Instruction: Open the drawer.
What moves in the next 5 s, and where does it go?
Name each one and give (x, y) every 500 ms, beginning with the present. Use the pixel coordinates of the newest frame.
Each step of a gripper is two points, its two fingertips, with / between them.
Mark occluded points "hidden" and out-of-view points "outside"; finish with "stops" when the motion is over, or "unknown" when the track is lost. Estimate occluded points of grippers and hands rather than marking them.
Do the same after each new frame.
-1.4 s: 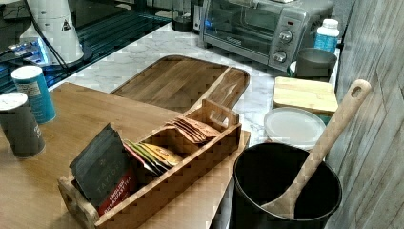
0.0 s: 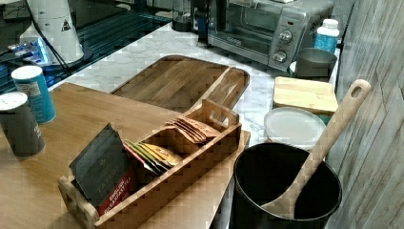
wooden drawer: hidden hidden hidden hidden hidden hidden hidden hidden (149, 132) (158, 123) (174, 108)
black robot gripper: (203, 46)/(222, 30) (183, 67)/(206, 52) (163, 88)/(191, 73) (156, 100)/(184, 86) (158, 104)/(182, 91) (154, 111)/(180, 102) (150, 118)/(178, 113) (159, 112)/(189, 107) (169, 107)/(199, 100) (180, 97)/(207, 91) (193, 83)/(214, 78)

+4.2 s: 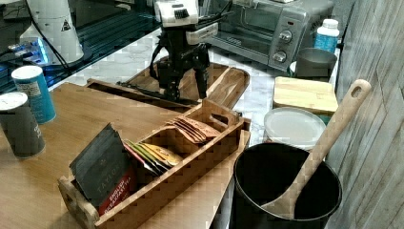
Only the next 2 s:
wooden drawer: (149, 132) (164, 117) (175, 106) (179, 103) (182, 99)
black robot gripper: (172, 105)/(203, 98) (185, 91)/(210, 86) (193, 81)/(215, 77) (196, 78)/(218, 73) (198, 74)/(220, 70)

